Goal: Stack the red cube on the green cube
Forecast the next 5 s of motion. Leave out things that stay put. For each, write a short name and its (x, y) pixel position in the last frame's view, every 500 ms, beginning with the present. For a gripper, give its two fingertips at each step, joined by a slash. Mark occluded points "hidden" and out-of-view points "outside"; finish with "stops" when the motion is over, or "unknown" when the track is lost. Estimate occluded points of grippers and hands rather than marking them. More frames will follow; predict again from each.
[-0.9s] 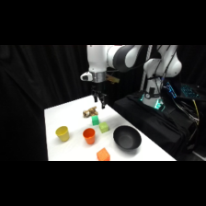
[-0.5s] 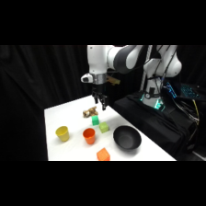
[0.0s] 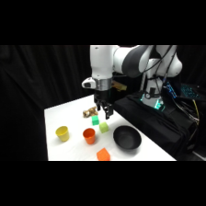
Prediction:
red cube: (103, 155) (103, 155) (103, 155) (103, 155) (103, 155) (103, 156) (103, 155) (105, 153) (106, 148) (103, 134) (95, 117)
gripper: (99, 110)/(107, 118) (100, 124)/(110, 135) (98, 137)/(108, 150) (99, 141)/(109, 155) (99, 146)/(109, 159) (99, 149)/(109, 162) (100, 153)/(105, 161) (102, 152)/(107, 159) (104, 144)/(110, 151) (101, 131)/(107, 138) (94, 116)/(97, 121)

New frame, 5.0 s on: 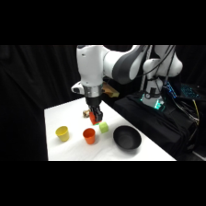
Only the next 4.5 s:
red cube: (95, 117) (93, 110) (94, 110) (97, 112) (96, 113) (96, 115) stops
gripper: (94, 116)/(97, 121) (92, 108)/(93, 113) (94, 108)/(95, 112) (97, 111)/(97, 115) (96, 112)/(96, 116) (95, 113)/(96, 117) (95, 112)/(97, 119) (94, 109)/(95, 117) (92, 101)/(95, 109) unknown

